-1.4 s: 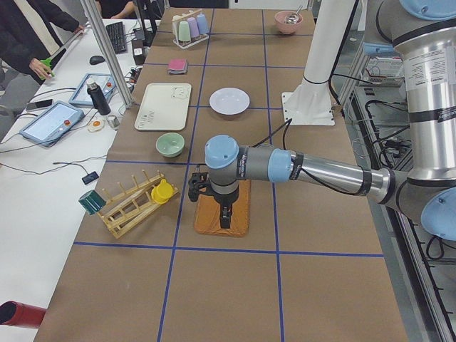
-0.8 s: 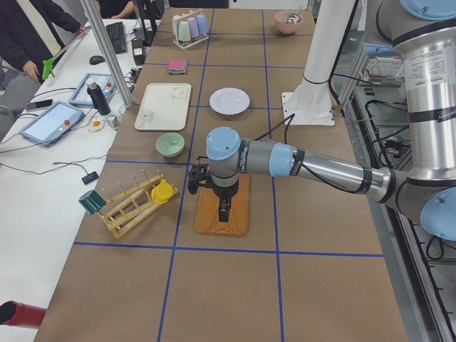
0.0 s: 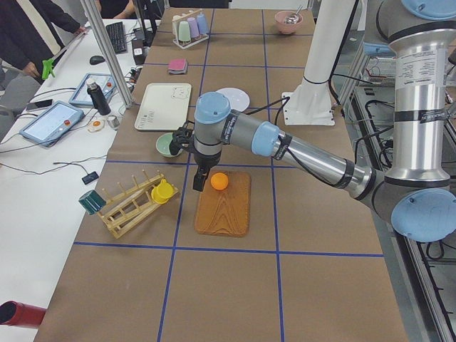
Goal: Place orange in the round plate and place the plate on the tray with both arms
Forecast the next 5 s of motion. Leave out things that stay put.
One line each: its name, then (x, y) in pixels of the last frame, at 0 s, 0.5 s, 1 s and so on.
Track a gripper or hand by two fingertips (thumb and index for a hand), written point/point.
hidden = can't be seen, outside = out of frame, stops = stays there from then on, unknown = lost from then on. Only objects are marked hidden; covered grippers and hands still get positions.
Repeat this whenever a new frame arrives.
orange: (219, 181) (219, 181) (219, 181) (219, 181) (219, 181) (219, 181) (222, 150) (224, 117) (227, 107) (231, 103) (233, 102)
left gripper: (197, 190)/(202, 180) (203, 188)/(207, 178) (208, 186)/(212, 176) (212, 186)/(216, 176) (215, 186)/(218, 176) (217, 187)/(221, 177) (221, 155)/(223, 146) (224, 123)/(226, 116) (228, 112)/(229, 105) (231, 108)/(233, 101) (223, 111)/(224, 104)
right gripper: outside outside outside (229, 15)/(229, 18) (229, 15)/(228, 18) (229, 15)/(228, 19) (226, 17)/(226, 20) (224, 18)/(223, 22) (221, 26)/(221, 30) (219, 37)/(219, 42) (219, 46)/(222, 50)
human hand on the left: (38, 73)/(38, 78) outside outside outside outside (50, 78)/(46, 83) stops

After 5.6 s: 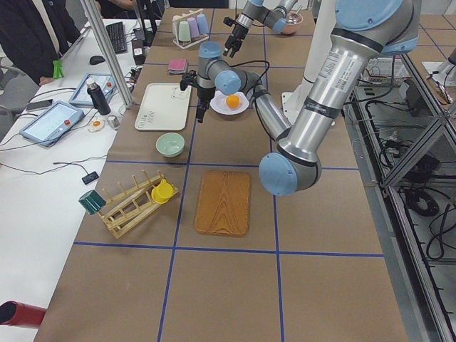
orange: (233, 102) (233, 102) (233, 102) (233, 102) (233, 102) (233, 102) (231, 102) (227, 101) (215, 95) (203, 89) (190, 86)
white round plate: (229, 101) (229, 101) (229, 101) (229, 101) (229, 101) (229, 101) (229, 101) (226, 102) (217, 95) (208, 89) (198, 85)
left gripper: (199, 122)/(202, 115) (198, 163)/(201, 154) (197, 205)/(201, 193) (196, 238)/(201, 225) (198, 239)/(202, 226) (200, 241)/(204, 227) stops
right gripper: (224, 54)/(232, 57) (233, 59)/(240, 63) (241, 64)/(249, 70) (247, 69)/(255, 76) (243, 76)/(251, 82) (239, 83)/(248, 88) (237, 89)/(243, 92) (236, 91)/(238, 93) (228, 85)/(229, 87) (220, 78)/(221, 80) (209, 74)/(211, 77)

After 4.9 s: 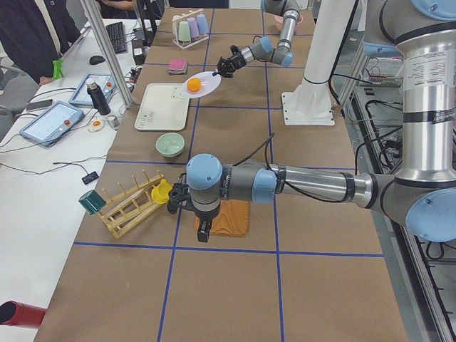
orange: (194, 85) (177, 88) (161, 92) (154, 94) (158, 95) stops
white round plate: (202, 84) (184, 88) (167, 92) (160, 96) (163, 98) stops
left gripper: (203, 242)/(205, 228) (203, 240)/(205, 226) (203, 238)/(205, 225) (203, 237)/(205, 224) (204, 237)/(206, 224) (209, 242)/(211, 229) (216, 248)/(217, 234) (218, 250)/(219, 236) stops
right gripper: (213, 73)/(214, 76) (197, 78)/(198, 80) (180, 82)/(182, 85) (175, 84)/(180, 88) (182, 83)/(193, 90) (186, 62)/(192, 69) (188, 38)/(188, 43) outside outside outside outside

